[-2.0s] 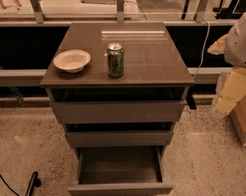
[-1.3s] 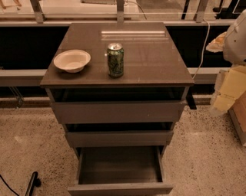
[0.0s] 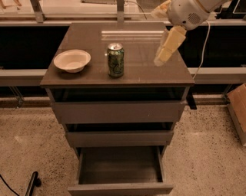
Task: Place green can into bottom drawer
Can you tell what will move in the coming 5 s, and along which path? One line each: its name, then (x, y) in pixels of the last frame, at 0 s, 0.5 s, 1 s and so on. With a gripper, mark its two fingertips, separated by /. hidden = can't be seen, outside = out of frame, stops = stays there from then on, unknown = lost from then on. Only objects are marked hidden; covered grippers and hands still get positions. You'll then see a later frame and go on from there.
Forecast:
green soda can: (115, 60) (115, 60) (115, 60) (115, 60) (115, 60) (115, 60) (115, 60) (114, 60) (122, 55) (136, 59) (151, 84)
robot gripper: (158, 63)/(152, 14) (147, 56)/(145, 9) (144, 58)/(144, 14) (135, 68)/(141, 30) (125, 74)/(137, 39) (114, 74)/(127, 43) (106, 71)/(118, 46) (105, 64)/(113, 49) (113, 58)/(120, 44) (127, 62)/(134, 46) (141, 87)/(149, 69)

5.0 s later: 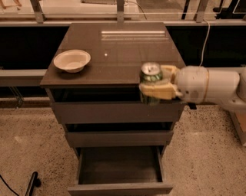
green soda can: (151, 84) (152, 95) (148, 107) (142, 119) (135, 131) (135, 134) (133, 145) (137, 152) (136, 153) (133, 160) (131, 164)
robot gripper: (141, 87)/(149, 69) (142, 98)/(151, 81) (139, 110)/(147, 93) (133, 123)/(140, 106) (128, 135)/(134, 119) (128, 139)/(133, 123) (128, 151)/(131, 134) (132, 158)/(135, 142) (131, 159)/(134, 144) (129, 166)/(132, 152) (128, 170)/(130, 156)

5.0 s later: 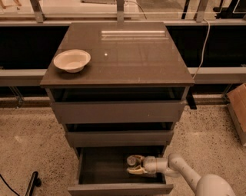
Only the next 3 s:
green soda can: (131, 164) (131, 166) (131, 167) (132, 169) (133, 172) stops
robot gripper: (128, 170)/(130, 156) (127, 171)/(129, 158) (127, 173)/(129, 158) (128, 177)/(129, 158) (128, 181)/(129, 158) (131, 184)/(130, 156) (136, 186)/(134, 154)

